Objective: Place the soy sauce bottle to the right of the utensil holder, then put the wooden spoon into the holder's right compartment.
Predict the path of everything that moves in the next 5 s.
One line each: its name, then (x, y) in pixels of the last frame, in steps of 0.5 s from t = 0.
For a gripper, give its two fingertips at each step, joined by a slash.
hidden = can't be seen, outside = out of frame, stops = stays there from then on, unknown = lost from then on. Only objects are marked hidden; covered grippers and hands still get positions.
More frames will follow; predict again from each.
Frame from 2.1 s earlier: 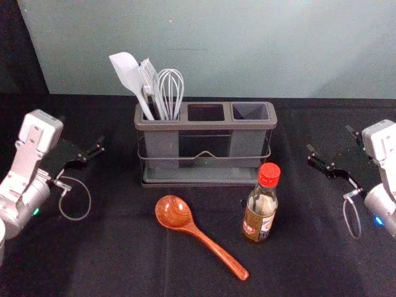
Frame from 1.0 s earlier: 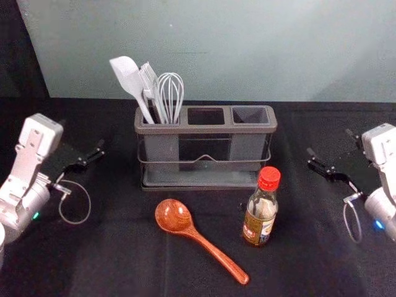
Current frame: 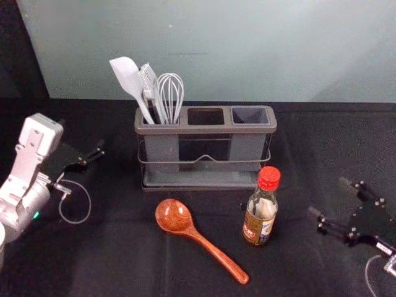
soy sauce bottle with red cap: (260, 206) (260, 206) (260, 206) (260, 206) (262, 205) (276, 197) (305, 171) (306, 151) (299, 144) (291, 143) (289, 143)
robot's right gripper: (311, 211)/(340, 182) (284, 220)/(311, 188) (253, 207)/(281, 176) (245, 193)/(274, 165) (246, 182)/(263, 166) (261, 173)/(273, 163) (294, 144)/(306, 137) (298, 122)/(310, 116) (290, 116)/(302, 110) (282, 116)/(294, 110) (278, 116)/(296, 107)

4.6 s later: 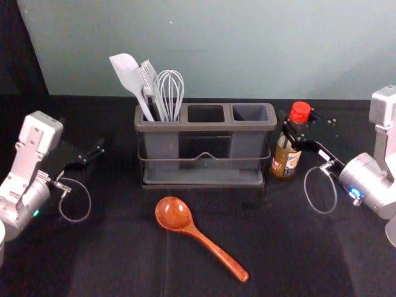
robot's right gripper: (281, 116)/(293, 110) (279, 115)/(302, 103) (284, 119)/(319, 100) (278, 171)/(310, 144) (258, 206)/(285, 174) (226, 219)/(251, 190) (196, 220)/(220, 191) (169, 223)/(193, 192) (159, 224)/(184, 194) (153, 227)/(177, 198) (151, 229)/(175, 199)

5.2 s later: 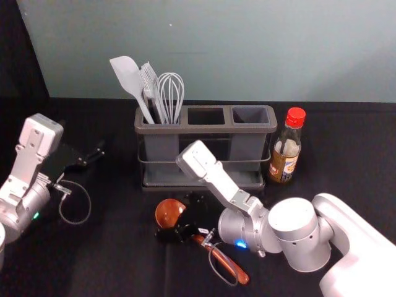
wooden spoon: (197, 235) (199, 235) (211, 221) (240, 188) (260, 135) (268, 86) (255, 64) (246, 50) (246, 43) (246, 48) (246, 62)
robot's right gripper: (153, 230)/(177, 200) (157, 225)/(177, 200) (165, 213)/(187, 187) (199, 172)/(224, 148) (225, 107)/(255, 89) (237, 53)/(272, 38) (226, 28)/(262, 14) (217, 12)/outside (220, 4)/outside (219, 9)/outside (219, 25)/(255, 11)

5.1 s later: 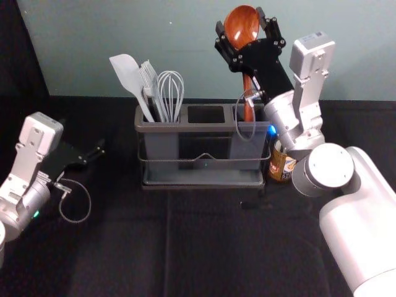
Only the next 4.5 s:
wooden spoon: (246, 65) (247, 76) (247, 83) (254, 106) (255, 111) stops
robot's right gripper: (219, 27)/(255, 13) (220, 39)/(255, 25) (221, 46)/(255, 33) (220, 54)/(260, 39) (226, 61)/(267, 46) (255, 84)/(297, 69) (280, 135)/(319, 117) (303, 167)/(340, 152) (315, 142)/(354, 130) (309, 132)/(347, 121)

